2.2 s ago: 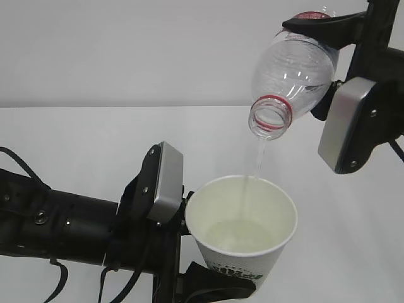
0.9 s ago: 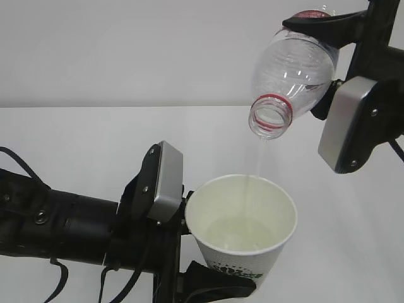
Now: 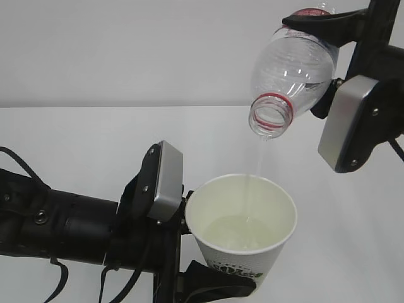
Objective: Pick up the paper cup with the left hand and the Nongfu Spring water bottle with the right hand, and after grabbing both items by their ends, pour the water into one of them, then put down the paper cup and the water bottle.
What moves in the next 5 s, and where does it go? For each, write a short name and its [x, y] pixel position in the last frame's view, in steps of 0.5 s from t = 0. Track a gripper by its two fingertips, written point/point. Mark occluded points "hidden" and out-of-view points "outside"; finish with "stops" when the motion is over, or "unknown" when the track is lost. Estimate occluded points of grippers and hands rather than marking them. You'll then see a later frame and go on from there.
white paper cup: [241, 230] [242, 229] [247, 236] [248, 238] stops
clear water bottle with red label: [295, 68] [295, 65] [297, 60] stops
robot's left gripper: [238, 228]/[247, 274] [239, 227]/[248, 272] [243, 231]/[252, 277] [247, 236]/[256, 284] stops
robot's right gripper: [280, 69]/[288, 26] [279, 66]/[289, 22] [280, 61]/[291, 16] stops

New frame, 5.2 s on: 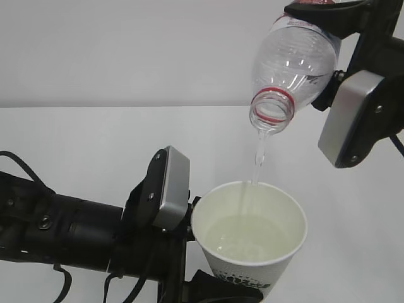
white paper cup: [249, 240] [249, 240] [249, 240] [249, 239] [249, 235] [249, 235] [249, 233] stops
clear water bottle with red label: [296, 58] [296, 57] [297, 56] [297, 55] [297, 54] [298, 53] [300, 50] [301, 47] [304, 42] [307, 35] [311, 26]
robot's left gripper: [245, 236]/[254, 284] [245, 236]/[254, 284] [245, 236]/[254, 284] [245, 235]/[254, 282] [244, 232]/[254, 279] [244, 232]/[254, 278] [244, 230]/[255, 276] stops
robot's right gripper: [280, 59]/[290, 15] [281, 58]/[291, 14] [281, 57]/[292, 12] [281, 57]/[292, 12] [282, 56]/[293, 12] [282, 55]/[293, 11] [281, 55]/[295, 10] [280, 55]/[296, 9] [279, 55]/[297, 9] stops

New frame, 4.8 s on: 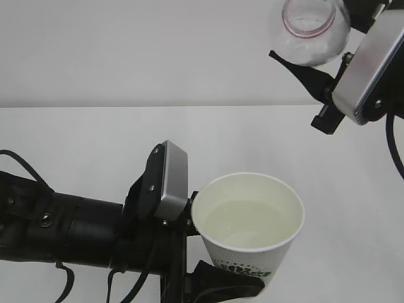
clear water bottle with red label: [309, 28] [313, 22] [315, 21] [317, 19] [318, 18] [319, 19] [322, 23] [328, 31] [338, 43] [351, 58] [367, 81]
robot's right gripper: [277, 54]/[300, 10] [276, 52]/[302, 11] [275, 50]/[302, 13] [275, 48]/[302, 15] [275, 47]/[302, 17] [275, 50]/[303, 22] [276, 53]/[303, 28] [286, 60]/[314, 40] [296, 61]/[324, 45] [309, 78]/[339, 65] [324, 101]/[355, 91]

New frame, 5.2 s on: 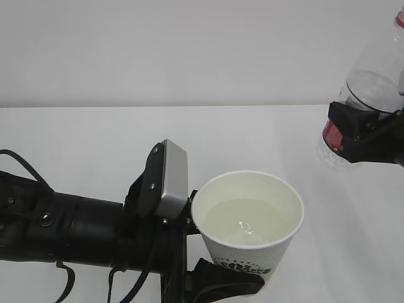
white paper cup: [247, 229] [247, 225] [245, 217] [231, 190] [215, 163] [188, 140] [160, 122] [138, 111] [115, 102] [91, 95] [72, 92]
clear water bottle with red label: [375, 92] [391, 105] [398, 110] [398, 110] [398, 110] [398, 110] [398, 110] [398, 110] [398, 110] [394, 115] [387, 126]
robot's left gripper: [243, 226]/[255, 271] [243, 226]/[255, 270] [241, 216]/[255, 256] [231, 189]/[249, 223] [208, 164]/[228, 190] [183, 147]/[204, 168] [154, 131]/[176, 147] [134, 122]/[157, 135] [111, 114]/[135, 124] [86, 109]/[110, 117] [67, 106]/[93, 112]
robot's right gripper: [335, 113]/[366, 105] [359, 129]/[392, 123] [361, 129]/[395, 123] [362, 128]/[396, 122] [362, 128]/[396, 122] [362, 127]/[396, 122] [362, 127]/[396, 122] [363, 127]/[396, 122] [363, 127]/[397, 122] [358, 138]/[391, 133] [354, 141]/[387, 136]

